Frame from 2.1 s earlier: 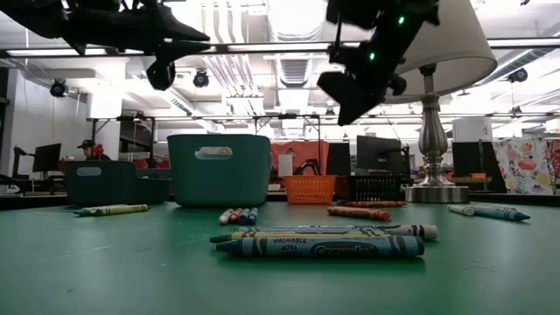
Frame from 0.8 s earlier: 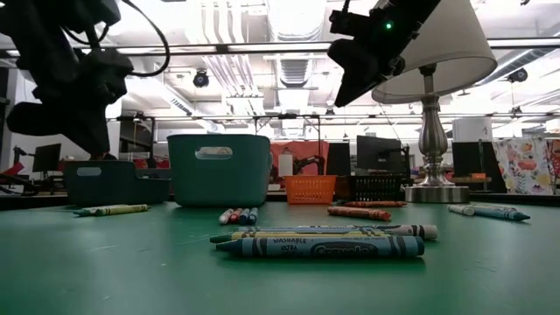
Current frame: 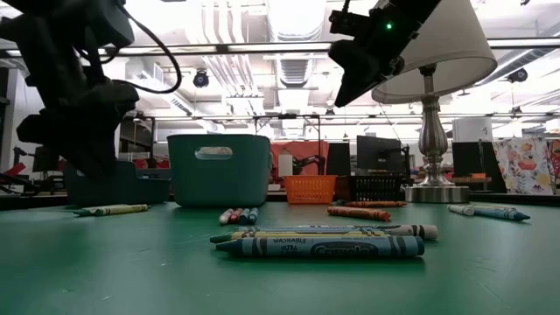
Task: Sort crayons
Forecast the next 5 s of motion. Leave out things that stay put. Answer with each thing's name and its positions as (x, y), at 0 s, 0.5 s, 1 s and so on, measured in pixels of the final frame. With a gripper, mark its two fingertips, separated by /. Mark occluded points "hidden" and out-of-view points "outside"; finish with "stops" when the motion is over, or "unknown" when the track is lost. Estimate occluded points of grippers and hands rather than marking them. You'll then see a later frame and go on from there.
green crayon: (101, 210) (101, 210) (101, 210) (71, 210) (59, 210) (58, 210) (159, 74) hidden hidden (245, 1) (246, 3)
robot's left gripper: (98, 179)/(110, 175) (95, 189)/(106, 187) (94, 197)/(105, 196) (92, 206)/(103, 207) (82, 209)/(92, 211) (81, 215)/(81, 215) (179, 88)/(179, 88) outside outside outside outside
robot's right gripper: (339, 106)/(341, 105) (339, 106)/(341, 105) (339, 106)/(342, 105) (339, 106)/(342, 105) (339, 106)/(342, 105) (340, 108)/(342, 107) (316, 110)/(317, 111) (257, 11)/(257, 15) outside outside outside

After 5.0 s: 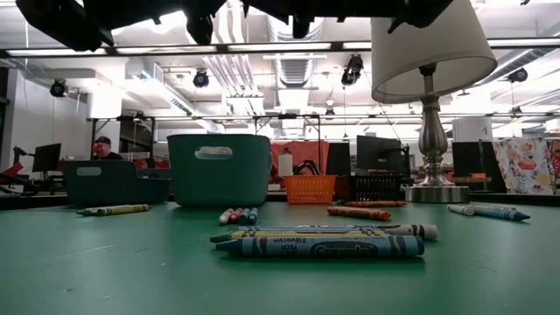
green crayon: (246, 3) (300, 99) hidden hidden hidden hidden hidden hidden hidden hidden hidden
robot's left gripper: outside outside (216, 4)/outside (216, 20)/(218, 3) (161, 91)/(166, 67) (43, 106)/(56, 82) outside outside outside outside outside
robot's right gripper: outside (301, 110)/(301, 110) (314, 161)/(317, 161) (305, 155)/(315, 155) (291, 124)/(298, 125) (284, 118)/(292, 120) (279, 114)/(286, 116) stops

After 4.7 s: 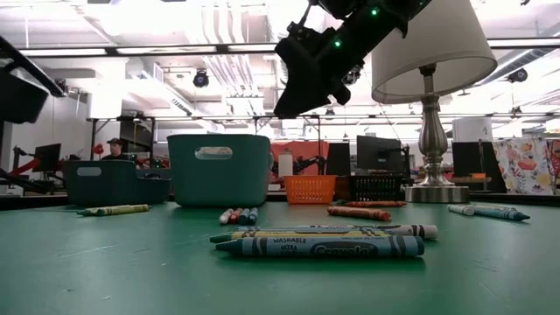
dark crayon: hidden hidden hidden hidden hidden hidden hidden (220, 66) (218, 106) (215, 143) hidden
robot's left gripper: outside outside outside outside outside outside outside (217, 43)/(217, 43) (219, 110)/(219, 110) (218, 145)/(218, 145) (220, 170)/(220, 170)
robot's right gripper: (278, 114)/(285, 116) (277, 113)/(285, 116) (277, 113)/(284, 116) (277, 113)/(284, 116) (280, 117)/(287, 119) (243, 61)/(245, 69) outside outside (234, 14)/(241, 24) (259, 35)/(264, 42) (268, 49)/(272, 56)

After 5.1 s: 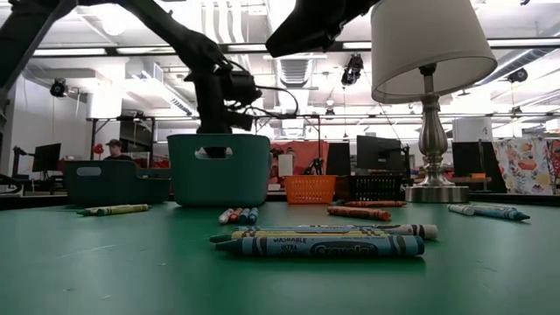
red crayon: (361, 212) (361, 212) (361, 212) (361, 212) (361, 212) (361, 212) (361, 212) (361, 212) (366, 211) (372, 211) (364, 188)
robot's left gripper: (219, 172)/(219, 172) (218, 178)/(218, 179) (235, 121)/(236, 121) (243, 49)/(244, 46) (236, 26)/(236, 23) (240, 33)/(240, 30) (241, 36)/(241, 34) stops
robot's right gripper: (268, 49)/(272, 55) (269, 51)/(273, 57) (278, 63)/(283, 71) (299, 78)/(309, 89) (336, 95)/(347, 106) (383, 115)/(396, 122) (381, 165)/(394, 165) (358, 198)/(371, 196) (351, 205)/(364, 202) (354, 210)/(366, 206) (360, 209)/(361, 209)

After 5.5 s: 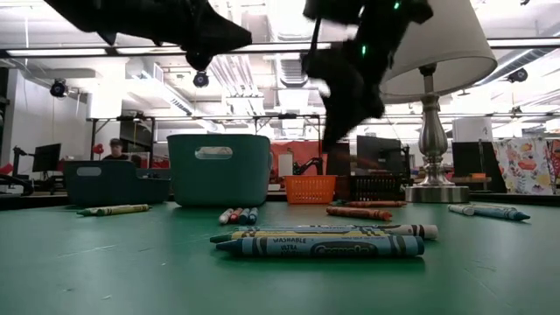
red crayon: (353, 159) (319, 101) (286, 43) (271, 19) (223, 64) (156, 125) (127, 155) hidden hidden hidden hidden
robot's left gripper: (249, 40)/(248, 36) (238, 35)/(236, 28) (275, 34)/(271, 17) (279, 21)/(278, 17) (249, 71)/(250, 71) (146, 113)/(146, 113) (123, 156)/(124, 156) (120, 159)/(124, 161) (145, 129)/(148, 130) (195, 77)/(197, 76) (216, 56)/(216, 57)
robot's right gripper: (323, 147)/(323, 147) (277, 6)/(277, 6) outside outside (278, 12)/(284, 21) (279, 22)/(286, 32) (281, 30)/(288, 39) (282, 33)/(289, 41) (287, 46)/(294, 55) (315, 99)/(323, 103) (316, 107)/(325, 116)

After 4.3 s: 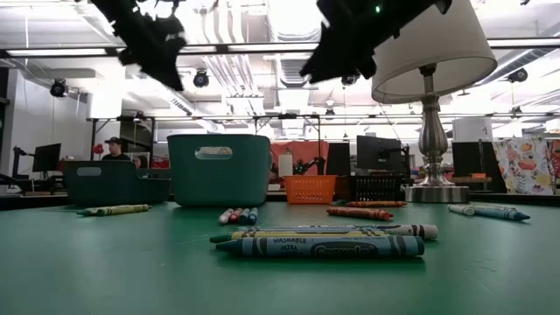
red-orange crayon: (382, 204) (382, 204) (382, 204) (382, 204) (382, 204) (382, 204) (382, 204) (382, 204) (355, 173) (321, 135) (288, 97)
robot's left gripper: (177, 89)/(180, 89) (215, 59)/(216, 60) (217, 60)/(218, 60) (219, 61)/(220, 60) (221, 55)/(222, 53) (221, 55)/(222, 53) (221, 55)/(222, 53) (223, 59)/(225, 58) (232, 60)/(234, 58) (245, 39)/(245, 37) (248, 18)/(247, 13)
robot's right gripper: (303, 79)/(311, 85) (318, 109)/(327, 115) (327, 113)/(335, 124) (392, 137)/(402, 144) (397, 144)/(395, 145) (367, 168)/(366, 166) (382, 200)/(380, 196) (385, 211)/(382, 207) (385, 211)/(385, 211) (361, 187)/(361, 187) (283, 98)/(283, 98)

